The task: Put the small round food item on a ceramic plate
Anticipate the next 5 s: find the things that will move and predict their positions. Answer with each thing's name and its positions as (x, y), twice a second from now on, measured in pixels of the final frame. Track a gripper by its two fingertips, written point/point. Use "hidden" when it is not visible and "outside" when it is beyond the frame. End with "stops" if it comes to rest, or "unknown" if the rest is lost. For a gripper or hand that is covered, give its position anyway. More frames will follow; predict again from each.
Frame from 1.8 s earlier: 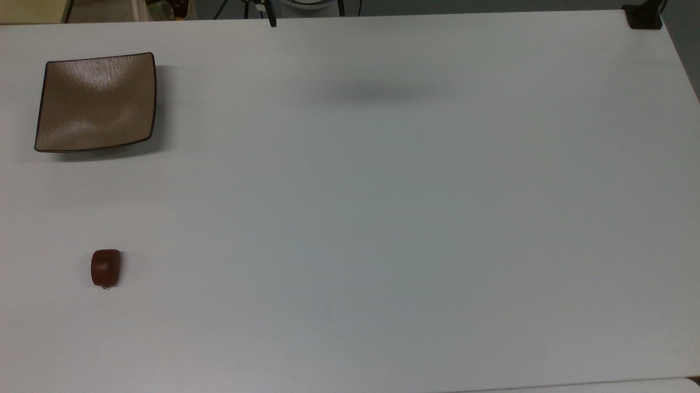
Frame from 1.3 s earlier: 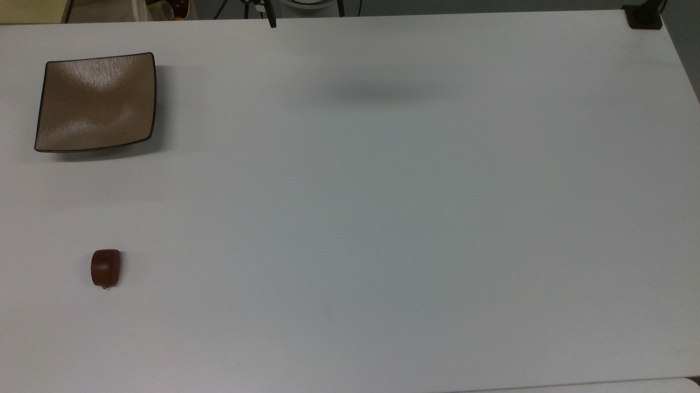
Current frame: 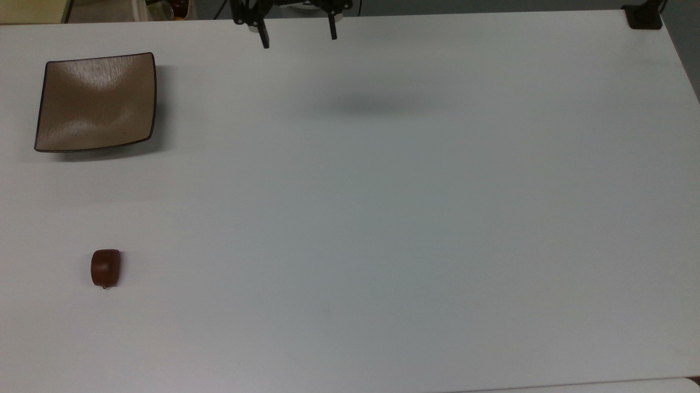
small brown food item: (106, 269) (106, 269) (106, 269) (106, 269) (106, 269) (106, 269) (106, 269) (106, 269) (106, 269) (96, 264) (96, 209)
gripper: (268, 44)/(330, 36) (209, 73)/(272, 71) (136, 124)/(199, 129) (84, 173)/(145, 182) (70, 219)/(127, 230) (76, 246)/(131, 255) (84, 258)/(137, 266) (85, 265)/(136, 273) (98, 272)/(123, 276) (92, 271)/(108, 274) (85, 220)/(103, 223)

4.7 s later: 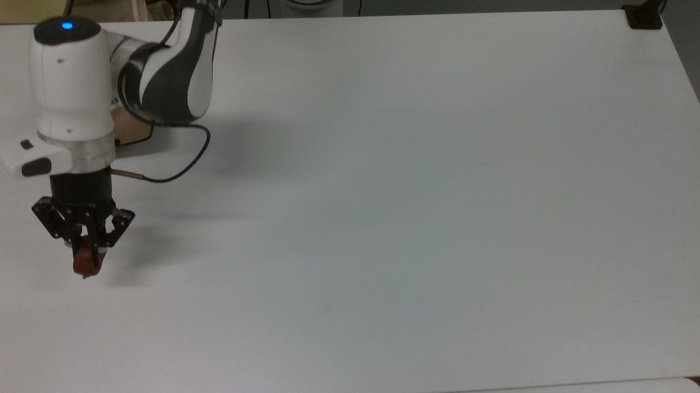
small brown food item: (86, 257) (104, 166) (136, 104) (119, 72) (100, 73) (96, 91) (104, 108) stops
gripper: (81, 259)/(97, 262) (96, 171)/(114, 173) (135, 105)/(152, 104) (112, 74)/(128, 73) (90, 71)/(107, 69) (89, 95)/(105, 94) (97, 112)/(112, 113) (82, 109)/(122, 110) (60, 34)/(116, 29) outside outside

